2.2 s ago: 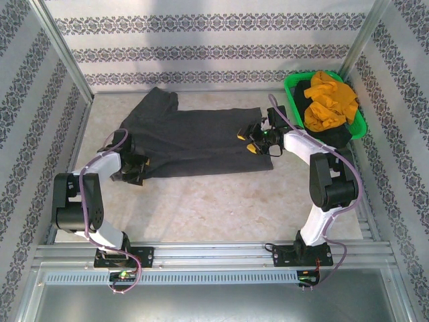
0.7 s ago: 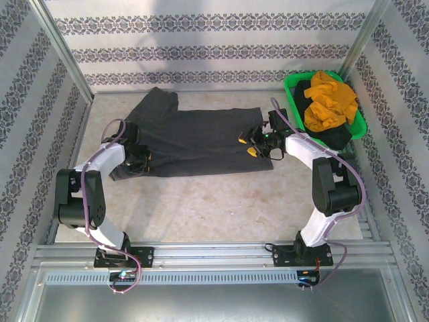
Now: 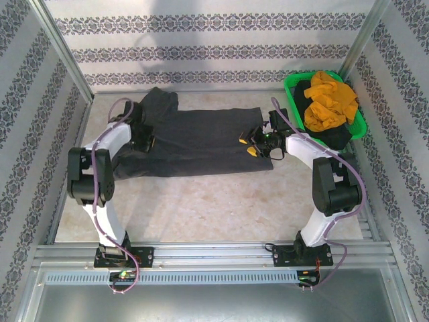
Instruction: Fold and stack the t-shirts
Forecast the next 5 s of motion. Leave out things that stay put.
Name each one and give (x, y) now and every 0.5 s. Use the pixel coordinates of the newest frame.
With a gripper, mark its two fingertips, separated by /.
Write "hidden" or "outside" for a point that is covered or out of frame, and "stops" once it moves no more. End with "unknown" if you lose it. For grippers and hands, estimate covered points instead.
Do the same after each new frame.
dark gray t-shirt: (186, 141) (186, 140) (186, 140) (186, 140) (186, 140) (188, 143) (191, 173) (190, 182) stops
robot's left gripper: (152, 144)/(152, 144) (162, 133)/(167, 127) (123, 164)/(130, 154) (114, 179)/(118, 168) (116, 177)/(118, 172) (112, 178)/(112, 178) (107, 206)/(107, 205) (101, 218)/(105, 203) (135, 134)/(146, 124) (146, 123)/(157, 115) (148, 117)/(159, 110)
robot's right gripper: (241, 140)/(248, 149) (242, 140)/(249, 149) (263, 149)/(269, 158) (269, 159)/(277, 169) (265, 163)/(271, 170) (276, 170)/(276, 171) (281, 213)/(281, 213) (281, 211)/(289, 219) (262, 149)/(272, 154) (268, 149)/(276, 153) (269, 151)/(270, 152)

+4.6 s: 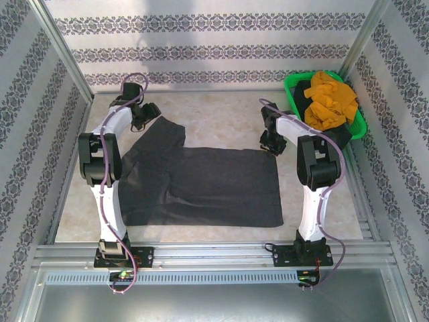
dark gray t-shirt: (190, 182) (190, 182) (190, 182) (190, 185) (190, 191) (190, 197) stops
robot's left gripper: (145, 123)/(156, 115) (151, 116)/(163, 110) (161, 120)/(161, 120) (147, 117)/(147, 117) (122, 148)/(122, 148) (113, 191)/(113, 191) (115, 210)/(115, 210) (113, 217)/(113, 217) (114, 218)/(114, 218) (117, 216)/(117, 216) (125, 190)/(133, 183)
robot's right gripper: (268, 150)/(274, 153) (269, 151)/(269, 152) (268, 152)/(268, 152) (267, 149)/(267, 150) (271, 149)/(271, 150) (274, 166)/(275, 166) (276, 173)/(276, 173) (274, 182)/(280, 184) (272, 181)/(278, 184) (276, 188)/(276, 188) (261, 184)/(265, 186)

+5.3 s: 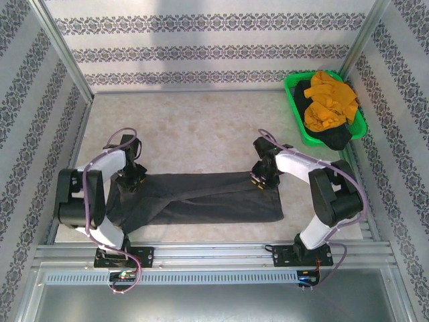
dark gray t-shirt: (190, 199) (191, 172) (192, 162) stops
robot's left gripper: (134, 188)/(140, 182) (140, 152)/(147, 144) (147, 158)/(154, 151) (157, 161)/(161, 159) (166, 175)/(166, 175) (163, 191)/(174, 184) (131, 185)/(138, 178) (132, 182)/(140, 176) (138, 179)/(139, 179) (131, 163)/(131, 163) (129, 155)/(129, 155)
robot's right gripper: (256, 182)/(260, 185) (252, 145)/(257, 151) (246, 143)/(255, 150) (246, 148)/(255, 155) (247, 148)/(256, 155) (247, 154)/(256, 162) (230, 154)/(240, 161) (229, 154)/(238, 160) (229, 153)/(238, 159) (231, 152)/(240, 158) (236, 154)/(244, 160)

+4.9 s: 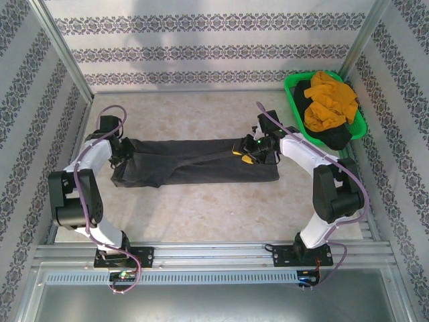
dark gray t-shirt: (193, 162) (193, 162) (193, 162) (204, 154) (216, 156) (223, 158) (223, 158) (223, 158) (221, 164) (220, 145) (219, 135)
robot's left gripper: (129, 156)/(129, 156) (126, 152)/(131, 149) (147, 166)/(154, 161) (158, 150)/(164, 144) (199, 117)/(205, 112) (189, 134)/(198, 127) (192, 216)/(204, 209) (207, 221)/(207, 220) (203, 230)/(203, 230) (210, 177)/(210, 177) (198, 139)/(203, 133)
robot's right gripper: (235, 152)/(243, 158) (246, 150)/(253, 155) (259, 140)/(262, 142) (262, 164)/(268, 165) (235, 206)/(242, 207) (245, 194)/(257, 200) (251, 212)/(260, 215) (252, 212)/(253, 213) (250, 222)/(250, 222) (246, 183)/(247, 184) (234, 136)/(239, 140)

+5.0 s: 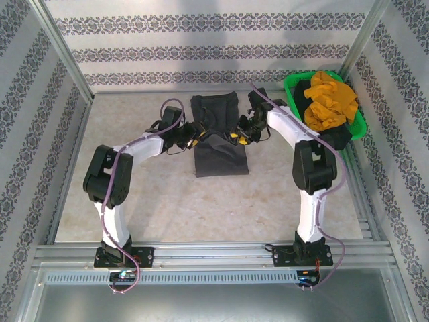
dark gray t-shirt: (219, 135) (219, 135) (219, 134) (214, 156) (212, 154) (213, 148) (213, 143) (191, 132) (154, 118) (127, 113) (122, 112)
robot's left gripper: (198, 139)/(203, 133) (193, 175)/(200, 166) (208, 168)/(208, 168) (202, 195)/(202, 195) (196, 174)/(197, 173) (190, 133)/(196, 124) (197, 155)/(204, 142) (214, 163)/(219, 152) (161, 133)/(161, 132) (123, 127)/(124, 126) (102, 127)/(112, 107)
robot's right gripper: (234, 136)/(239, 140) (244, 158)/(255, 166) (243, 167)/(244, 168) (244, 192)/(245, 192) (244, 174)/(244, 175) (233, 124)/(239, 130) (247, 120)/(258, 130) (254, 149)/(265, 159) (258, 150)/(269, 160) (257, 152)/(268, 162) (258, 130)/(272, 144)

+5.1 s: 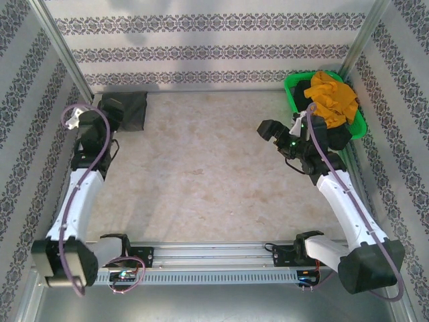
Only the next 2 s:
robot's left gripper: (103, 127)/(115, 106) (108, 177)/(133, 170) (118, 156)/(141, 152) (121, 152)/(144, 149) (121, 152)/(144, 149)
robot's right gripper: (260, 127)/(274, 140) (284, 155)/(308, 162) (282, 154)/(305, 157) (278, 145)/(300, 146) (277, 146)/(300, 146)

